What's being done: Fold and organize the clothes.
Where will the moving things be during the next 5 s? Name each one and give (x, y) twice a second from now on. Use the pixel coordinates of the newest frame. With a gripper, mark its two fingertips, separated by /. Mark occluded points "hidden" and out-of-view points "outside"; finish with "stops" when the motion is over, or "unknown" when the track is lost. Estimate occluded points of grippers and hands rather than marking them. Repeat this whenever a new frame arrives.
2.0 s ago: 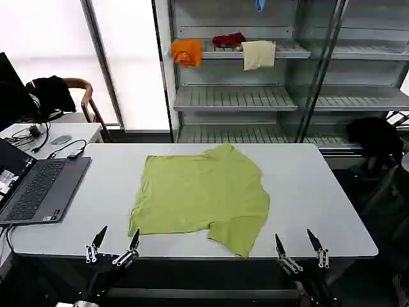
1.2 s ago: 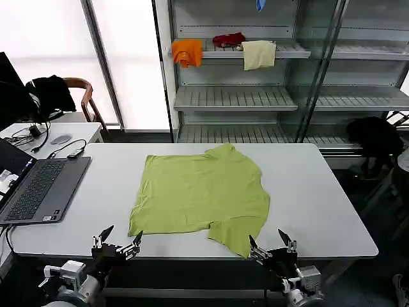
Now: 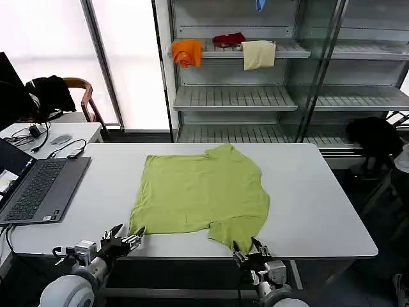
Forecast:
green T-shirt: (203, 195) (204, 192) (204, 189) (204, 185) (202, 179) stops
robot's left gripper: (128, 226)/(142, 227) (136, 227)/(136, 227) (140, 219)/(140, 219) (141, 200)/(141, 200) (142, 180)/(142, 180) (141, 175)/(142, 175) (128, 178)/(148, 178) (123, 183)/(144, 184) (126, 192)/(146, 193) (132, 197)/(143, 197) (140, 201)/(140, 201)
robot's right gripper: (234, 242)/(250, 238) (241, 238)/(241, 238) (241, 233)/(241, 233) (253, 209)/(253, 209) (249, 182)/(249, 182) (242, 178)/(242, 178) (235, 180)/(254, 172) (244, 183)/(263, 175) (253, 191)/(271, 186) (258, 194)/(269, 191) (264, 194)/(264, 194)

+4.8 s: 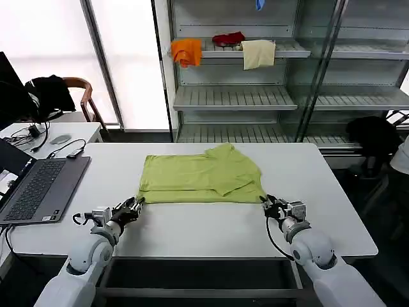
green T-shirt: (201, 177) (201, 177) (199, 183) (195, 198) (190, 211) (190, 216) stops
robot's left gripper: (139, 200)/(139, 200) (141, 200)/(141, 200) (135, 204)/(135, 204) (125, 223)/(126, 223) (114, 236)/(115, 236) (92, 237)/(119, 234) (109, 200)/(134, 202) (122, 182)/(143, 185) (124, 182)/(144, 185) (126, 183)/(145, 186) (132, 189)/(132, 189)
robot's right gripper: (261, 195)/(266, 194) (264, 194)/(264, 194) (263, 200)/(263, 200) (262, 220)/(262, 220) (260, 239)/(260, 239) (254, 240)/(275, 229) (259, 200)/(281, 192) (236, 172)/(253, 164) (221, 173)/(235, 164) (213, 178)/(227, 168) (219, 177)/(219, 177)

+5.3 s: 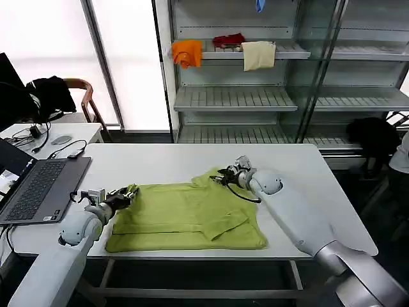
green T-shirt: (188, 214) (187, 214) (187, 211) (187, 214) (187, 224) (188, 228) (190, 229) (192, 229) (194, 229) stops
robot's left gripper: (133, 191)/(133, 191) (136, 188)/(136, 188) (133, 179)/(134, 179) (128, 187)/(129, 187) (124, 202)/(124, 202) (117, 215)/(129, 218) (104, 217)/(127, 224) (95, 209)/(120, 217) (103, 209)/(130, 214) (110, 224)/(135, 223) (122, 230)/(134, 228)
robot's right gripper: (219, 180)/(219, 180) (218, 179)/(218, 179) (214, 168)/(214, 168) (218, 172)/(218, 172) (222, 196)/(222, 196) (224, 212)/(224, 212) (232, 220)/(233, 219) (243, 209)/(265, 199) (265, 205)/(291, 198) (296, 207)/(322, 203) (310, 206)/(337, 203)

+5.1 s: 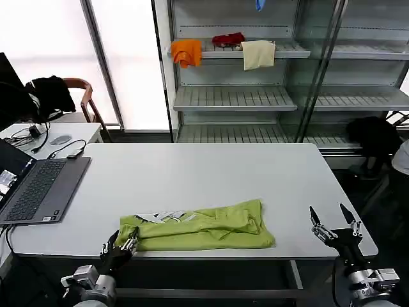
green T-shirt: (196, 229) (198, 229) (166, 223) (152, 219) (142, 216) (146, 219) (149, 220) stops
robot's left gripper: (127, 230)/(129, 230) (135, 231)/(135, 231) (112, 212)/(112, 212) (61, 187)/(62, 187) (122, 190)/(122, 190) (156, 201)/(157, 201) (159, 203)/(180, 211) (173, 203)/(195, 214) (121, 195)/(144, 201) (104, 206)/(127, 206) (110, 214)/(130, 211)
robot's right gripper: (311, 205)/(338, 203) (313, 204)/(340, 202) (312, 201)/(339, 199) (309, 200)/(336, 198) (310, 200)/(336, 198) (308, 201)/(335, 198) (307, 200)/(334, 198) (305, 199)/(331, 197) (308, 198)/(334, 195) stops

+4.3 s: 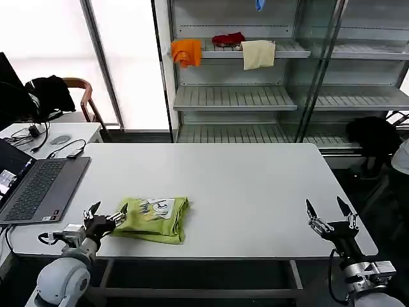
green T-shirt: (149, 220) (149, 220) (150, 220) (150, 220) (111, 202) (83, 189) (112, 202) (128, 204) (143, 205) (152, 206) (152, 206)
robot's left gripper: (104, 201)/(127, 203) (108, 211)/(130, 209) (128, 215)/(128, 215) (129, 215)/(129, 215) (106, 199)/(106, 199) (74, 162)/(74, 162) (137, 195)/(138, 195) (156, 188)/(176, 200) (155, 169)/(177, 182) (133, 177)/(156, 186) (111, 180)/(138, 186)
robot's right gripper: (308, 198)/(334, 195) (307, 197)/(334, 195) (307, 197)/(333, 194) (305, 196)/(332, 193) (301, 192)/(328, 189) (302, 191)/(328, 188) (302, 192)/(328, 188) (299, 191)/(325, 188) (296, 188)/(322, 184) (260, 181)/(283, 176) (188, 192)/(208, 185)

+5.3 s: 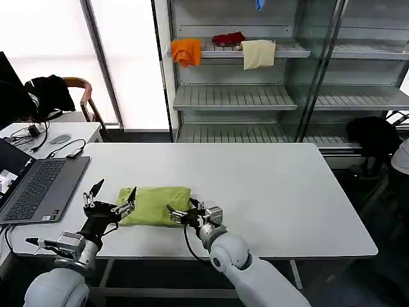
green T-shirt: (152, 206) (152, 206) (152, 206) (152, 206) (157, 204) (177, 200) (201, 200) stops
robot's left gripper: (108, 181)/(136, 187) (109, 183)/(136, 189) (113, 186)/(140, 192) (114, 187)/(141, 193) (115, 188)/(141, 194) (116, 189)/(142, 195) (119, 190)/(145, 197) (120, 193)/(147, 199) (100, 204)/(129, 207) (96, 216)/(123, 216) (86, 212)/(113, 212)
robot's right gripper: (170, 202)/(190, 195) (167, 207)/(186, 200) (171, 202)/(190, 196) (175, 201)/(190, 198) (181, 201)/(181, 201) (195, 190)/(195, 190) (221, 191)/(240, 187) (267, 178)/(289, 174) (305, 202)/(333, 200) (307, 218)/(338, 216) (303, 220)/(334, 217)

